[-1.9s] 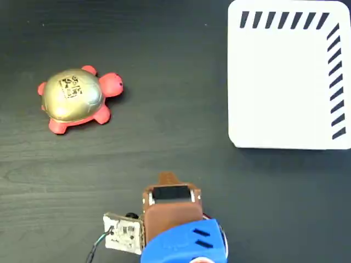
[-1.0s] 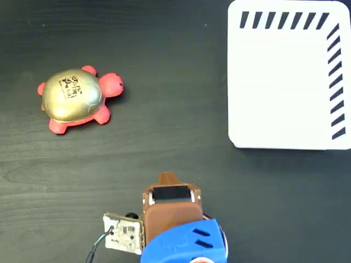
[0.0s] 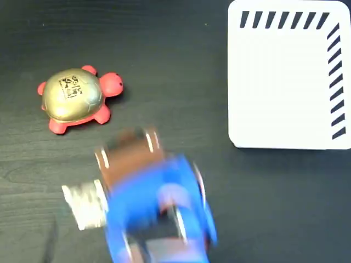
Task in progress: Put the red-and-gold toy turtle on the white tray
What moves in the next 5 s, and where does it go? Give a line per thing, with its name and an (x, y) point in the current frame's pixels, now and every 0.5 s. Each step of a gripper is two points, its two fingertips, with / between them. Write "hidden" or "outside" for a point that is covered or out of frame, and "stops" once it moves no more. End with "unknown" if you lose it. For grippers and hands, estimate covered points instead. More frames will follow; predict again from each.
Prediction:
red-and-gold toy turtle: (78, 99) (78, 99) (78, 99) (78, 99) (78, 99) (78, 99) (78, 99) (78, 99) (79, 99) (80, 96) (83, 80)
brown robot gripper: (126, 132)/(128, 139) (84, 109)/(89, 121) (77, 93)/(90, 129) (72, 75)/(91, 127) (67, 70)/(88, 126) (65, 68)/(86, 125) (65, 67)/(86, 123) (65, 66)/(86, 122) (67, 70)/(86, 121) (69, 75)/(84, 115) (71, 59)/(86, 101)

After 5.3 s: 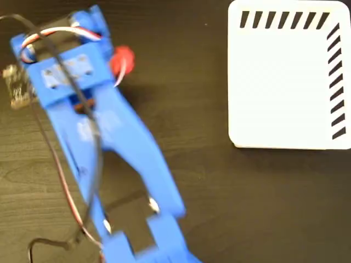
red-and-gold toy turtle: (84, 70) (160, 29) (248, 33) (292, 44) (301, 44) (299, 51) (286, 63) (282, 67) stops
brown robot gripper: (72, 48)/(87, 91) (153, 14)/(159, 50) (248, 13)/(242, 53) (296, 20)/(284, 64) (305, 21)/(292, 65) (303, 26)/(291, 71) (299, 28)/(284, 84) (297, 27)/(280, 86) (252, 30)/(240, 74) (168, 36)/(166, 56) (145, 103)/(146, 111)

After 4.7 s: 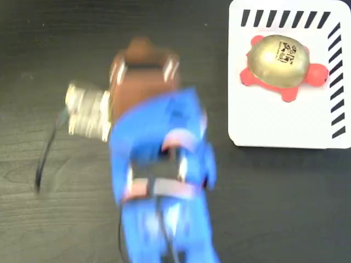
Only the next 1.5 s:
brown robot gripper: (140, 38)/(141, 49) (147, 136)/(148, 142) (152, 156)/(153, 161) (158, 169)/(159, 174)

